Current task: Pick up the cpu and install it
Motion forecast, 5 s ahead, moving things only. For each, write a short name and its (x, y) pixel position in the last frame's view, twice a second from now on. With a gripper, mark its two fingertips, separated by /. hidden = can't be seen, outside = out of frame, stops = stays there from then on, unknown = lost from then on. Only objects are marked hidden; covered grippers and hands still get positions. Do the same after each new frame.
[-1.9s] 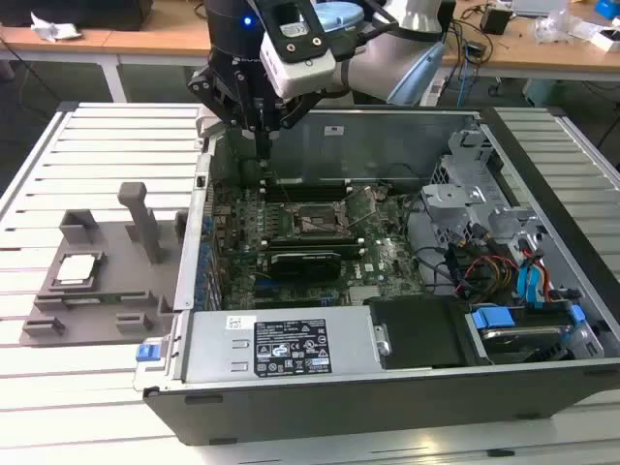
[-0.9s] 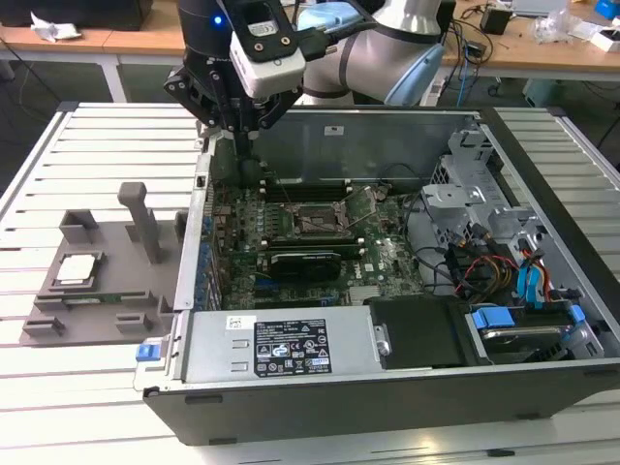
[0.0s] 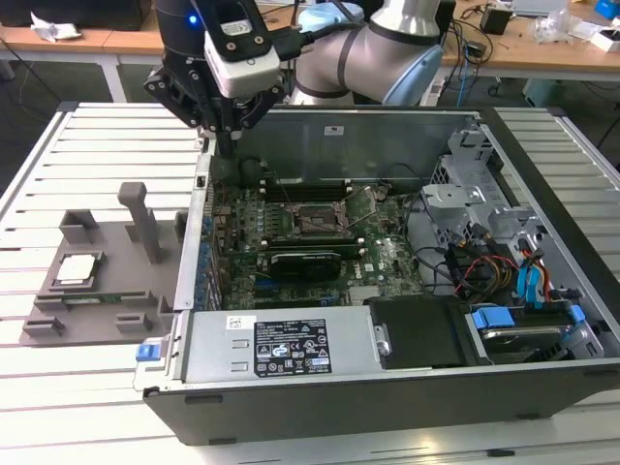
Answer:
gripper: (229, 159)/(229, 159) (218, 159)/(218, 159) (209, 159)/(208, 159) (200, 159)/(200, 159) (195, 159)/(194, 159) (185, 160)/(185, 160) (175, 160)/(174, 160) (167, 160)/(167, 160) (160, 160)/(159, 160) (151, 161)/(151, 161) (138, 161)/(138, 161)

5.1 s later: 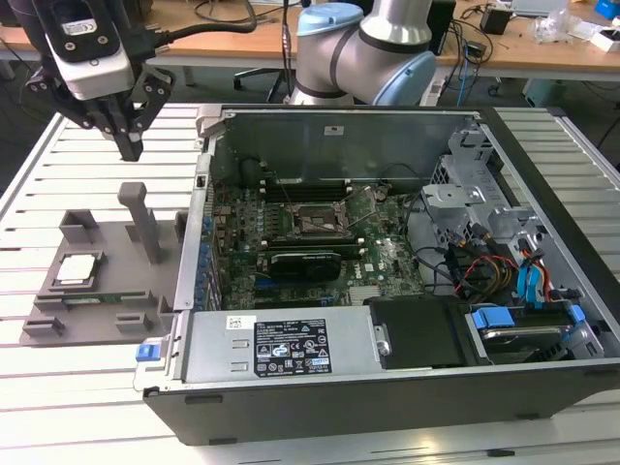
gripper: (137, 161)/(136, 161) (125, 161)/(124, 161) (114, 162)/(113, 162) (100, 162)/(100, 162) (87, 162)/(87, 162) (73, 162)/(73, 162) (59, 163)/(59, 163) (46, 163)/(45, 163) (35, 164)/(35, 164) (22, 164)/(22, 164) (5, 165)/(4, 165)

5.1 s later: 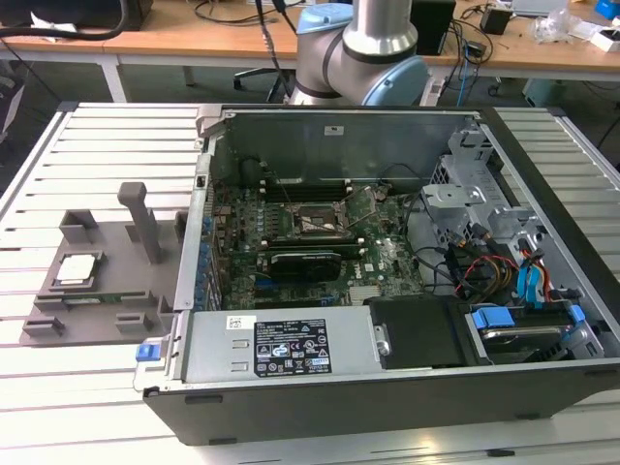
gripper: (3, 165)/(2, 165) outside outside outside (7, 166)/outside (25, 163)/outside (24, 168)/outside (25, 167)/outside (26, 169)/outside (29, 173)/outside (32, 177)/outside

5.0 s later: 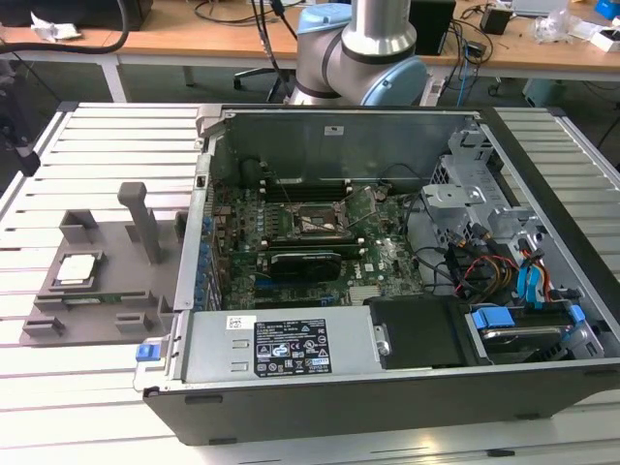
gripper: (32, 177)/outside (33, 179)/outside (34, 181)/outside (35, 183)/outside (36, 184)/outside (37, 186)/outside (38, 188)/outside (40, 190)/outside (41, 191)/outside (42, 194)/outside (44, 196)/outside

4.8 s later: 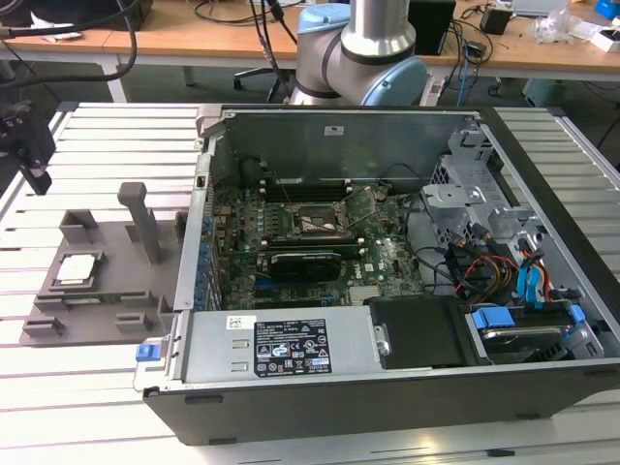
gripper: (43, 195)/outside (45, 198)/outside (47, 201)/outside (48, 203)/outside (49, 204)/outside (50, 206)/outside (51, 208)/outside stops

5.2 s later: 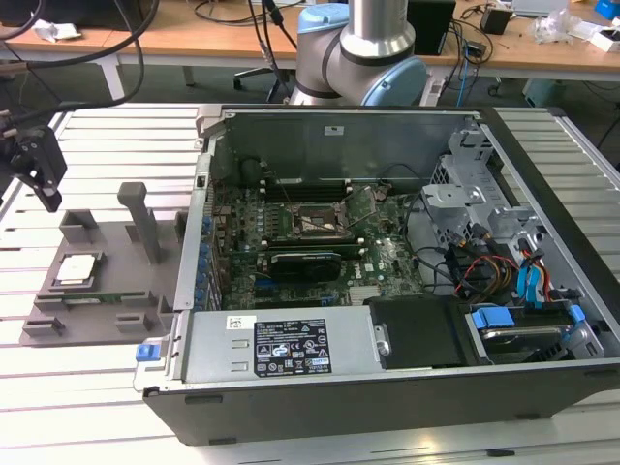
gripper: (54, 212)/outside (54, 213)/outside (56, 215)/outside (56, 216)/outside (57, 218)/(1, 219) (59, 220)/(2, 221) (61, 223)/(6, 224) (62, 227)/(7, 228) (65, 229)/(10, 231) (70, 234)/(15, 236) (73, 237)/(19, 239)

